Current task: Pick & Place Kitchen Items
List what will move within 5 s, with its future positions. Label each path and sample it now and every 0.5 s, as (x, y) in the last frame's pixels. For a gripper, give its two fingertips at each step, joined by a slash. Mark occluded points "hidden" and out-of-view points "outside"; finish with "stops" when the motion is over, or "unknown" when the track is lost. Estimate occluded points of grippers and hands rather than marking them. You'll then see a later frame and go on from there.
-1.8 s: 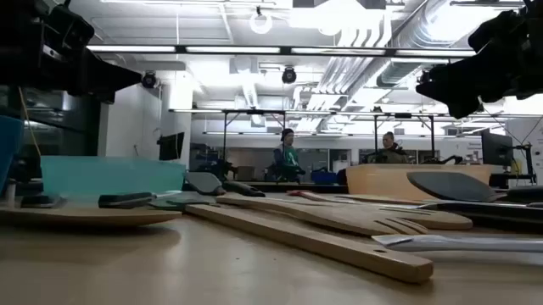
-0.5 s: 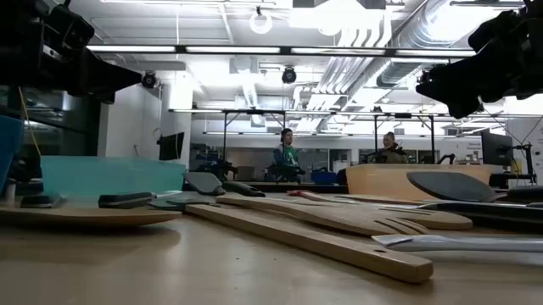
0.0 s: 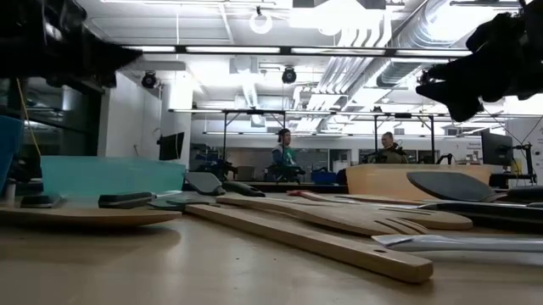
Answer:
gray spatula with black handle: (485, 189) (485, 189) (485, 189) (485, 189) (485, 189) (485, 189) (485, 189) (485, 189) (485, 189) (485, 189) (472, 175)
robot's left gripper: (143, 60)/(143, 60) (142, 44)/(142, 44) (141, 66)/(141, 66) (139, 81)/(139, 81) stops
robot's right gripper: (427, 78)/(417, 93) (415, 73)/(413, 97) (413, 50)/(415, 70) (401, 57)/(410, 72) (465, 109)/(487, 114) (475, 135)/(500, 135) (484, 168)/(518, 162) (493, 196)/(530, 191) (499, 209)/(536, 205) (505, 209)/(519, 208) (497, 203)/(506, 202)

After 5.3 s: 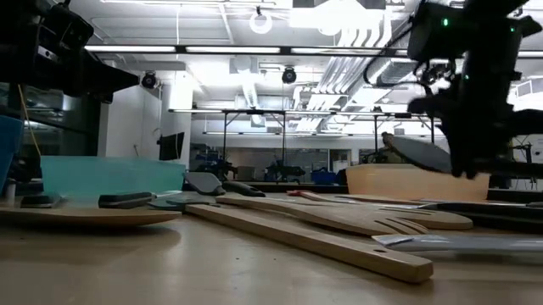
gray spatula with black handle: (460, 161) (401, 118) (348, 62) (315, 43) (276, 31) (235, 24) (214, 25) (216, 25) (221, 28) (227, 35) (224, 38)
robot's left gripper: (139, 81)/(139, 81) (139, 81)/(139, 81) (139, 79)/(139, 79) (144, 85)/(139, 75) (152, 87)/(142, 65) (162, 87)/(153, 66) (165, 80)/(159, 70) (175, 65)/(172, 59) (209, 82)/(215, 78) (210, 90)/(212, 89) (208, 96)/(209, 95)
robot's right gripper: (458, 175)/(466, 176) (389, 130)/(395, 133) (334, 75)/(338, 79) (304, 61)/(307, 66) (272, 46)/(275, 51) (216, 31)/(220, 37) (205, 37)/(210, 42) (210, 34)/(215, 39) (216, 38)/(220, 43) (221, 41)/(227, 45) (214, 34)/(227, 44)

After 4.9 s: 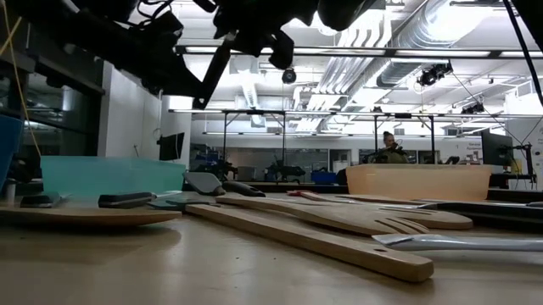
gray spatula with black handle: (227, 38) (210, 36) (175, 55) (164, 83) (158, 119) (143, 141) (138, 143) (136, 147) (132, 154) stops
robot's left gripper: (209, 95)/(210, 94) (182, 89)/(184, 89) (125, 103)/(127, 103) (114, 102)/(117, 103) (106, 129)/(109, 130) (84, 143)/(87, 144) (77, 139)/(80, 140) (74, 140)/(77, 141) (73, 139)/(79, 141) (97, 120)/(102, 121) (118, 89)/(122, 88)
robot's right gripper: (216, 36)/(227, 44) (220, 32)/(240, 43) (233, 40)/(253, 48) (239, 47)/(259, 54) (260, 66)/(280, 70) (271, 61)/(290, 64) (270, 63)/(290, 66) (270, 64)/(289, 67) (269, 64)/(288, 67) (261, 77)/(280, 82) (277, 97)/(295, 101)

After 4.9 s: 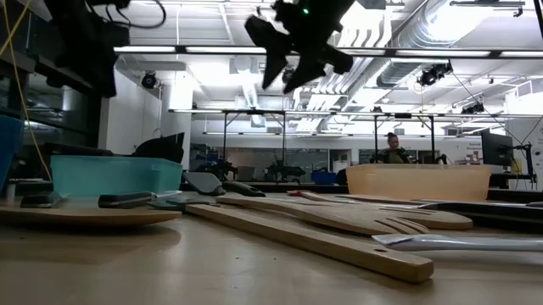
red spatula with wooden handle: (331, 198) (331, 198) (331, 198) (331, 198) (331, 198) (331, 198) (331, 198) (331, 198) (332, 197) (323, 182) (299, 151)
robot's left gripper: (110, 96)/(115, 95) (137, 74)/(140, 70) (137, 74)/(140, 70) (137, 74)/(139, 71) (139, 74)/(141, 70) (139, 74)/(141, 70) (139, 74)/(141, 70) (139, 74)/(141, 70) (138, 74)/(140, 71) stops
robot's right gripper: (267, 89)/(286, 93) (290, 117)/(309, 120) (299, 157)/(317, 158) (300, 175)/(317, 177) (295, 174)/(312, 178) (305, 179)/(322, 181) (302, 200)/(319, 200) (309, 208)/(322, 207) (314, 212)/(320, 212) (311, 195)/(316, 195) (286, 148)/(291, 149)

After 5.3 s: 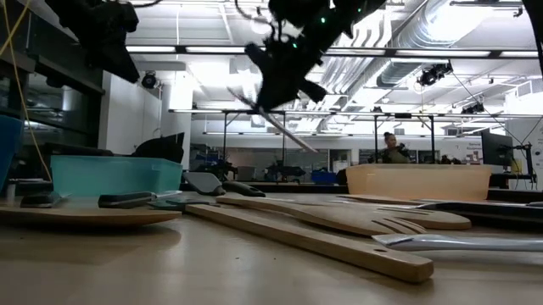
red spatula with wooden handle: (271, 119) (229, 69) (217, 31) (214, 14) (207, 13) (201, 18) (195, 24) (160, 58) (124, 94) (112, 111) (102, 120)
robot's left gripper: (137, 82)/(139, 78) (161, 81)/(160, 73) (183, 52)/(173, 30) (206, 46)/(201, 31) (221, 49)/(217, 31) (219, 43)/(218, 38) (205, 63)/(205, 60) (140, 91)/(142, 90) (83, 107)/(85, 109) (70, 114)/(71, 117) (54, 113)/(55, 116)
robot's right gripper: (257, 108)/(261, 110) (221, 52)/(224, 56) (209, 12)/(212, 16) outside outside outside outside (236, 3)/(250, 21) (242, 20)/(257, 36) (256, 43)/(272, 56) (257, 43)/(272, 57)

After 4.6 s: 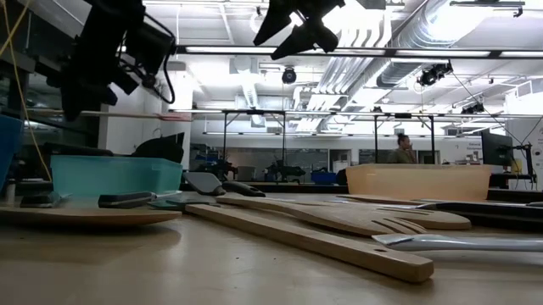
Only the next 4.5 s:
red spatula with wooden handle: (110, 114) (100, 122) (95, 132) (89, 150) (87, 161) stops
robot's left gripper: (67, 114)/(69, 117) (51, 114)/(52, 117) (49, 120)/(50, 123) (52, 127)/(54, 131) (59, 131)/(61, 136) (58, 134)/(59, 135) (100, 152)/(100, 152) (120, 139)/(120, 139) (115, 147)/(123, 152) (110, 163)/(118, 168)
robot's right gripper: (257, 44)/(272, 57) (256, 43)/(272, 57) (257, 44)/(272, 57) (257, 44)/(272, 57) (257, 45)/(273, 57) (259, 47)/(274, 60) (263, 52)/(277, 63) (272, 77)/(287, 85) (328, 71)/(339, 71) (390, 4)/(398, 10)

